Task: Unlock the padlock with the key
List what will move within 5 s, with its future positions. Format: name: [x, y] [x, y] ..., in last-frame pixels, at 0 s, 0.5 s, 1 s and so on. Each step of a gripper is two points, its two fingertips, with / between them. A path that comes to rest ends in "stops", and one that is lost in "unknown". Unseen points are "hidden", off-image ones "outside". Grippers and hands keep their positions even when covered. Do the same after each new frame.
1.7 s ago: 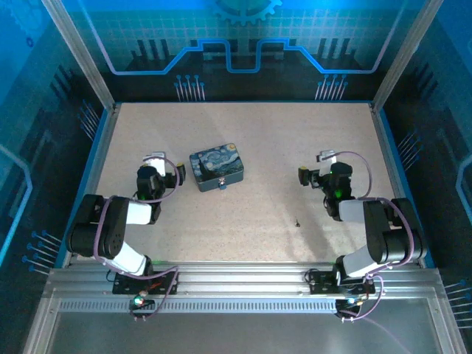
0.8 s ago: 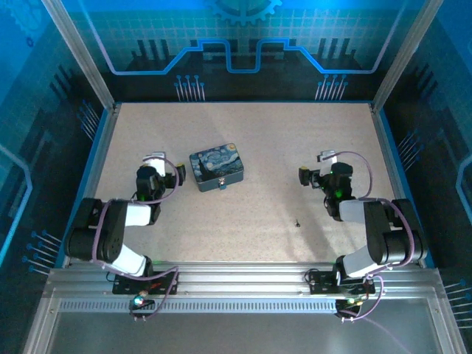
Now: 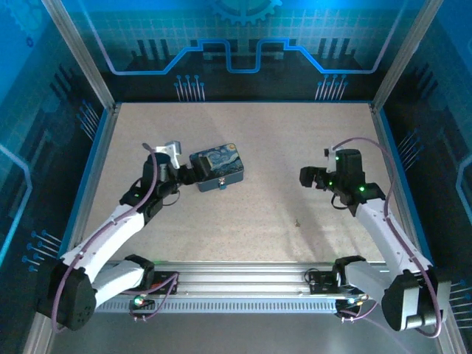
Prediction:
small metal key: [297, 223] hidden hidden hidden hidden hidden hidden [273, 184] [261, 164] [254, 153] [252, 155]
robot's left gripper: [186, 166]/[207, 161] [215, 175]/[235, 170] [217, 173]/[237, 169] [217, 173]/[237, 169] [217, 173]/[237, 169] [215, 173]/[235, 169] [219, 168]/[238, 161] [234, 175]/[245, 157] [247, 160]/[250, 142] [257, 163]/[257, 143] [257, 159]/[256, 142]
robot's right gripper: [305, 173]/[331, 174] [292, 216]/[311, 218] [295, 227]/[307, 228] [296, 225]/[303, 225] [297, 226]/[300, 226] [299, 222]/[299, 222] [292, 198]/[292, 198] [276, 183]/[276, 183] [263, 164]/[263, 164] [253, 154]/[253, 154] [252, 158]/[252, 158]

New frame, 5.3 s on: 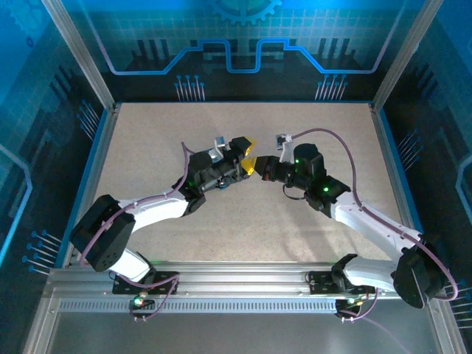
small metal key: [252, 156] [254, 156] [254, 158] [252, 158] [249, 152] [251, 158] [254, 158] [253, 157] [255, 159] [272, 174] [282, 180]
robot's left gripper: [257, 158]/[255, 142] [256, 157]/[255, 144] [254, 153]/[254, 150] [252, 154]/[252, 153] [253, 138]/[254, 138] [258, 145]/[259, 145] [260, 145]/[260, 145] [260, 145]/[261, 145] [254, 142]/[261, 144] [215, 138]/[238, 136] [218, 149]/[242, 149]
robot's right gripper: [253, 161]/[253, 161] [255, 161]/[255, 161] [256, 161]/[256, 161] [258, 166]/[259, 166] [274, 155]/[279, 156] [259, 162]/[261, 157] [253, 160]/[255, 157] [253, 158]/[253, 157] [255, 161]/[255, 161] [271, 177]/[271, 177] [288, 186]/[288, 186]

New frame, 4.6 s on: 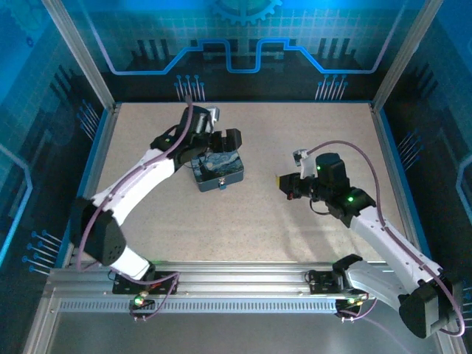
blue Starry Night tin box: [217, 167] [217, 167] [218, 168] [227, 168] [243, 169] [249, 170] stops
small blue padlock: [223, 186] [223, 186] [223, 186] [227, 187] [237, 187] [241, 187] [241, 187] hidden hidden hidden hidden
small metal key: [277, 178] [283, 181] [290, 184] [296, 184] [300, 189] [295, 188] [276, 184] [260, 178] [257, 175] stops
robot's left gripper: [213, 141]/[238, 139] [222, 149]/[246, 150] [228, 155]/[251, 157] [238, 159]/[261, 164] [257, 164]/[278, 170] [261, 165]/[283, 171] [225, 169]/[247, 172] [226, 187]/[244, 190] [233, 186]/[248, 188] [237, 187]/[248, 189] [240, 186]/[247, 187]
robot's right gripper: [278, 179]/[278, 179] [288, 186]/[288, 186] [291, 188]/[291, 188] [298, 190]/[298, 190] [302, 193]/[302, 193] [297, 193]/[297, 193] [277, 189]/[277, 189] [260, 177]/[260, 177] stops

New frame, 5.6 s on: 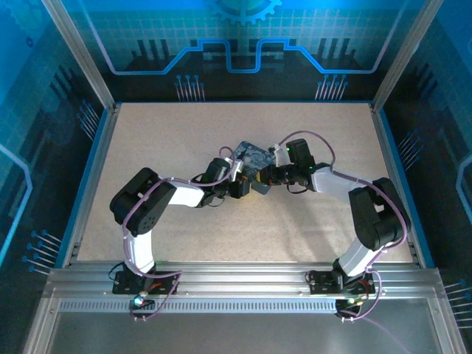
small metal key: [257, 175] [265, 181] [268, 192] [265, 190] [266, 205] [262, 201] [260, 197] stops
robot's left gripper: [245, 186]/[249, 187] [249, 189]/[252, 189] [249, 192]/[252, 192] [252, 193]/[255, 192] stops
robot's right gripper: [258, 177]/[258, 177] [267, 183]/[267, 183] [270, 197]/[270, 197] [270, 193]/[270, 193] [269, 208]/[269, 208] [264, 204]/[264, 204] [262, 199]/[262, 199] stops

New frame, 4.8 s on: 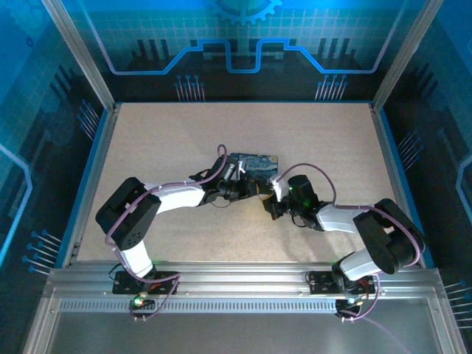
robot's right gripper: [262, 201]/[262, 201] [262, 199]/[262, 199] [260, 197]/[260, 197] [258, 190]/[258, 190] [263, 192]/[263, 192] [263, 199]/[263, 199] [261, 200]/[261, 200] [260, 201]/[260, 201] [258, 198]/[258, 198] stops

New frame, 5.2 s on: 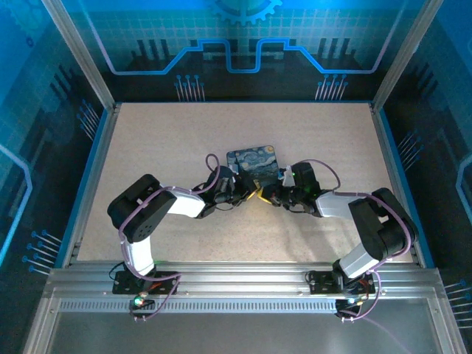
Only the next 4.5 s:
robot's right gripper: [259, 195]/[259, 195] [267, 195]/[272, 197] [274, 189]/[294, 174] [267, 208]/[280, 184] [264, 215]/[268, 197] [258, 203]/[261, 192] [258, 199]/[259, 193] [258, 192]/[258, 192] stops

